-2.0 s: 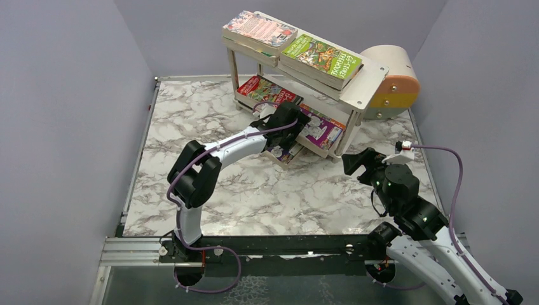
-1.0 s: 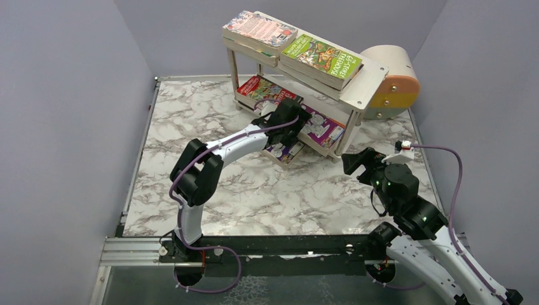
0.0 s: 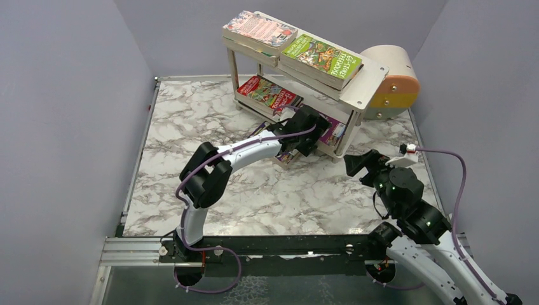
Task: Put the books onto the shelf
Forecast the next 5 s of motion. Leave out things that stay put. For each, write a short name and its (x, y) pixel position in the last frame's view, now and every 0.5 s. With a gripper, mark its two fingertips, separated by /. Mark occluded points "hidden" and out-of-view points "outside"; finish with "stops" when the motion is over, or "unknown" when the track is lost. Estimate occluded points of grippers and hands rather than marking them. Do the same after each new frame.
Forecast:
robot's left gripper: (316, 146)/(330, 126) (316, 147)/(330, 127) (307, 141)/(320, 121) (305, 139)/(318, 118) (304, 138)/(316, 117) (298, 143)/(310, 122) (261, 140)/(272, 119) (243, 144)/(248, 133) (253, 142)/(258, 133) stops
robot's right gripper: (347, 155)/(366, 162) (347, 155)/(367, 163) (347, 155)/(366, 163) (346, 155)/(365, 163) (346, 155)/(365, 163) (345, 155)/(365, 162) (319, 162)/(340, 163) (300, 169)/(318, 166) (292, 167)/(311, 164) stops

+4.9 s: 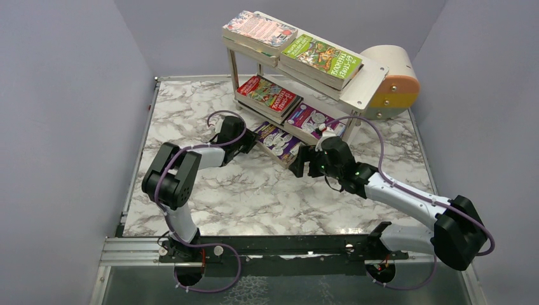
dark purple book: (279, 142) (279, 142) (279, 142) (277, 141) (275, 140) (274, 138) (272, 137) (270, 139) stops
robot's left gripper: (257, 141)/(260, 136) (257, 138)/(260, 133) (256, 139)/(260, 134) (242, 134)/(248, 121) (246, 125)/(252, 113) (253, 122)/(257, 113) (254, 124)/(258, 115) (250, 139)/(253, 132) (241, 142)/(245, 135) (239, 140)/(246, 131) (239, 127)/(248, 118)
robot's right gripper: (290, 167)/(308, 164) (289, 167)/(308, 164) (287, 168)/(306, 165) (280, 163)/(299, 161) (277, 163)/(296, 163) (272, 161)/(291, 161) (270, 163)/(288, 161) (264, 169)/(281, 166) (263, 177)/(281, 173) (268, 172)/(288, 169) (272, 166)/(291, 165)

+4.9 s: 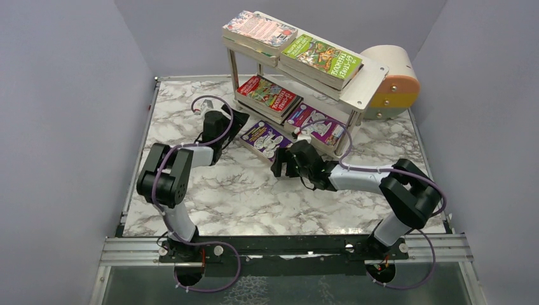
dark purple book: (267, 142) (267, 142) (268, 142) (268, 142) (267, 142) (264, 146) (259, 150) (257, 151) stops
robot's left gripper: (239, 125)/(247, 115) (244, 126)/(251, 118) (249, 128)/(255, 122) (254, 135)/(259, 129) (261, 142)/(266, 138) (270, 146)/(271, 146) (262, 146)/(262, 145) (264, 144)/(265, 143) (261, 138)/(261, 137) stops
robot's right gripper: (272, 168)/(291, 166) (269, 166)/(287, 164) (266, 167)/(284, 164) (266, 168)/(284, 165) (266, 168)/(283, 165) (267, 166)/(285, 163) (279, 169)/(297, 167) (277, 172)/(293, 173) (281, 170)/(293, 174) (278, 169)/(288, 173) (272, 171)/(280, 172)

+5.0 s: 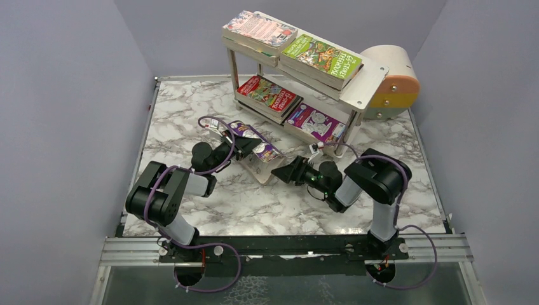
dark purple book: (254, 148) (255, 148) (259, 150) (264, 152) (262, 144) (268, 146) (269, 143) (267, 134) (263, 127) (258, 122) (255, 123)
robot's left gripper: (262, 140)/(262, 139) (262, 141)/(262, 141) (262, 142)/(263, 141) (239, 129)/(243, 120) (221, 119)/(229, 107) (225, 109)/(232, 104) (221, 130)/(226, 123) (224, 143)/(225, 135) (228, 144)/(229, 136) (236, 134)/(237, 126) (242, 131)/(243, 123)
robot's right gripper: (271, 172)/(280, 172) (260, 167)/(269, 167) (267, 168)/(270, 168) (270, 169)/(272, 169) (271, 156)/(273, 155) (278, 163)/(280, 162) (280, 156)/(282, 156) (278, 150)/(279, 151) (270, 143)/(271, 144) (265, 138)/(266, 140) (262, 139)/(263, 140)

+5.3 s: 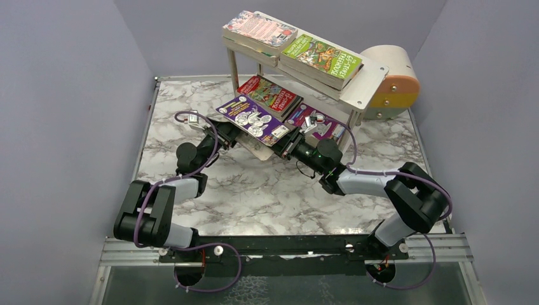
dark purple book: (254, 123) (253, 123) (253, 122) (253, 121) (254, 120) (259, 117) (289, 113) (313, 114) (320, 115) stops
robot's left gripper: (246, 126)/(246, 120) (245, 125)/(245, 123) (244, 125)/(244, 123) (244, 126)/(244, 125) (247, 123)/(247, 121) (249, 116)/(249, 115) (279, 112)/(280, 110) (307, 119)/(309, 117) (311, 116)/(313, 114) (313, 117)/(315, 114) (310, 123)/(312, 120)
robot's right gripper: (261, 140)/(262, 141) (261, 139)/(261, 141) (261, 139)/(261, 140) (261, 139)/(261, 140) (270, 139)/(273, 143) (311, 144)/(316, 145) (326, 133)/(340, 136) (352, 130)/(367, 131) (360, 134)/(376, 134) stops

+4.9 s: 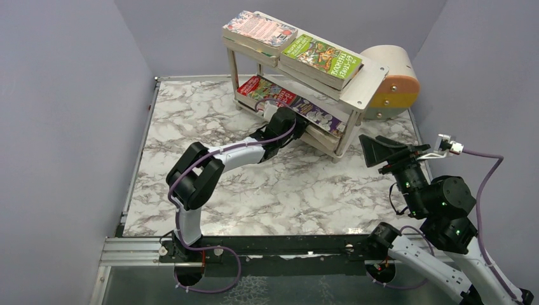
robot's left gripper: (310, 122)/(312, 119) (309, 125)/(310, 122) (307, 131)/(313, 121) (301, 134)/(308, 123) (296, 138)/(303, 128) (292, 142)/(299, 133) (294, 150)/(309, 132) (300, 146)/(315, 128) (306, 141)/(321, 122) stops
robot's right gripper: (361, 134)/(376, 134) (361, 135)/(376, 136) (360, 136)/(374, 137) (360, 137)/(374, 137) (356, 137)/(370, 138) (350, 136)/(365, 136) stops

